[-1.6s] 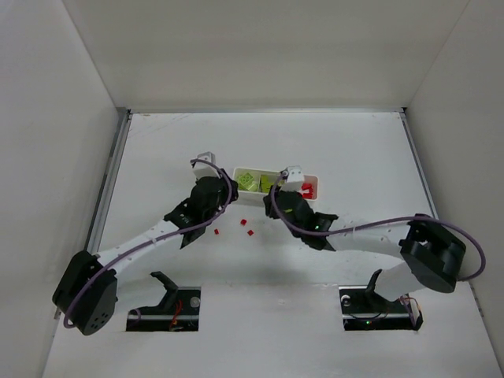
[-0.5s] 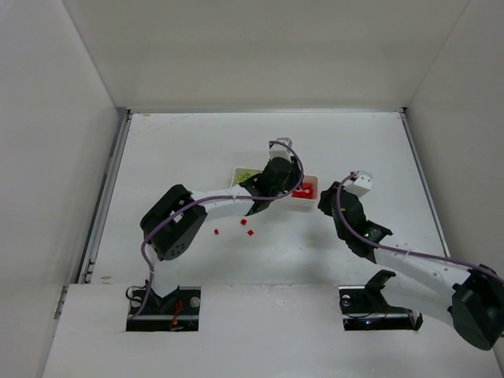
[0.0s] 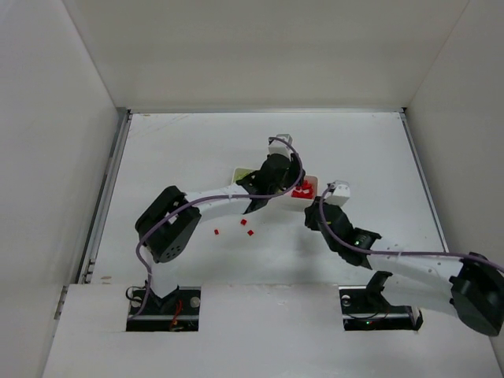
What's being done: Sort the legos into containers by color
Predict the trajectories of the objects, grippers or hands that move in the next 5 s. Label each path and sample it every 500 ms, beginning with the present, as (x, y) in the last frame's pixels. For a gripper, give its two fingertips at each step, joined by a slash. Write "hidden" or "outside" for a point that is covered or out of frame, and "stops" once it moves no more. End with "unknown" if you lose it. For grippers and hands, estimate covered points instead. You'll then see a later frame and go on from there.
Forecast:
robot's left gripper: (292, 171)/(304, 172) (229, 188)/(238, 186) (201, 221)/(210, 218) (206, 230)/(215, 228) (211, 230)/(219, 227) (213, 228)/(219, 227) (215, 228)/(218, 227) (218, 211)/(222, 211) (217, 207)/(220, 206) stops
robot's right gripper: (306, 209)/(311, 209) (251, 223)/(262, 219) (240, 224)/(249, 219) (241, 222)/(245, 220) (286, 183)/(291, 183) (296, 183)/(309, 185) (259, 229)/(269, 225) (251, 238)/(260, 233) (246, 235)/(253, 232) (245, 234)/(252, 230) (245, 232)/(249, 230)

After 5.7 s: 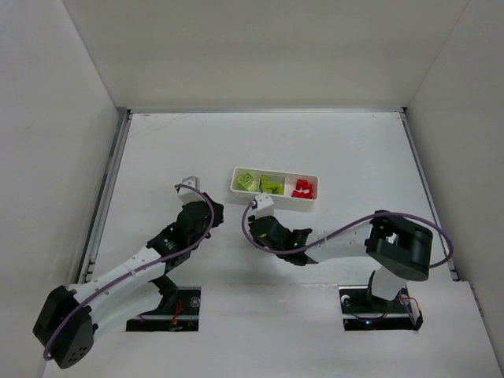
robot's left gripper: (218, 206)/(221, 205) (231, 203)/(234, 202) (256, 192)/(259, 192) (293, 175)/(297, 175) (283, 177)/(292, 177) (225, 179)/(233, 176) (204, 190)/(215, 186) (197, 199)/(211, 193) stops
robot's right gripper: (251, 230)/(255, 228) (278, 200)/(282, 199) (299, 188)/(304, 188) (310, 209)/(315, 209) (292, 219)/(300, 220) (275, 218)/(283, 217) (276, 218)/(278, 218) (292, 191)/(296, 191) (273, 222)/(283, 220) (267, 223)/(275, 221) (268, 219)/(277, 217)

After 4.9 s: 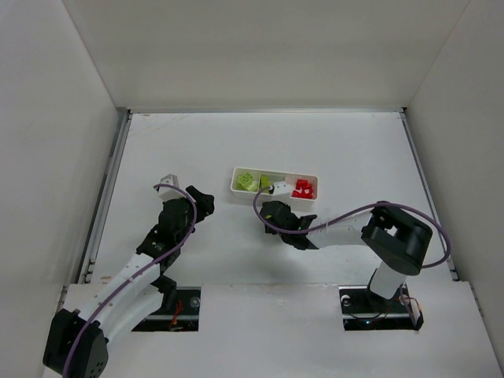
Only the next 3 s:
robot's left gripper: (198, 202)/(211, 196) (198, 202)/(211, 196) (197, 201)/(211, 195) (197, 202)/(211, 195) (195, 204)/(212, 196) (190, 209)/(213, 198) (191, 213)/(214, 202)
robot's right gripper: (267, 219)/(276, 218) (266, 217)/(273, 215) (267, 215)/(271, 215) (274, 208)/(277, 208) (307, 182)/(310, 183) (291, 191)/(316, 192) (313, 211)/(337, 218)

